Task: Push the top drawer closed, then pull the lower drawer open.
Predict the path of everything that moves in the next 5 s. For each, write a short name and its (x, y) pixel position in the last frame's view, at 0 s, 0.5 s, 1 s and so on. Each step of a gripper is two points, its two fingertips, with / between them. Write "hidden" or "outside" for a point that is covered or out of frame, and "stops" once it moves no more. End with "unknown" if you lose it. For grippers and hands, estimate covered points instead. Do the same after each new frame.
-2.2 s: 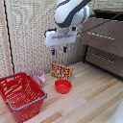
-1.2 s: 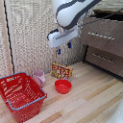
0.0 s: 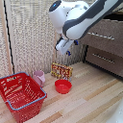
brown fabric drawer with metal handle: (105, 35) (105, 35) (105, 35) (105, 35) (105, 35) (105, 35) (105, 35) (105, 35) (106, 35) (109, 33) (112, 31)
gripper: (75, 44)/(69, 53) (77, 44)/(72, 53) (78, 38)/(74, 49) (80, 34)/(78, 45) (89, 31)/(87, 43) (95, 30)/(93, 42) (98, 30)/(96, 41) (100, 31)/(98, 42) (100, 35)/(98, 42) (104, 33)/(103, 34) (109, 29)/(109, 31)

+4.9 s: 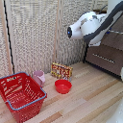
brown fabric drawer with metal handle: (111, 32) (113, 31) stops
brown fabric drawer with metal handle: (106, 58) (106, 58) (106, 58) (106, 58) (106, 58) (106, 58) (106, 58) (106, 58) (106, 58) (105, 59) (101, 61)
red and yellow snack box: (62, 72) (62, 72) (62, 72) (62, 72) (62, 72) (62, 71) (63, 71) (64, 71) (66, 72) stops
gripper: (109, 29)/(108, 31) (111, 29)/(111, 31) (114, 29)/(113, 31) (107, 27)/(106, 35) (98, 35)/(96, 45) (98, 45)/(96, 54) (103, 52)/(101, 61) (107, 52)/(104, 60) (105, 54)/(103, 60) (103, 57)/(103, 58) (98, 59)/(98, 60)

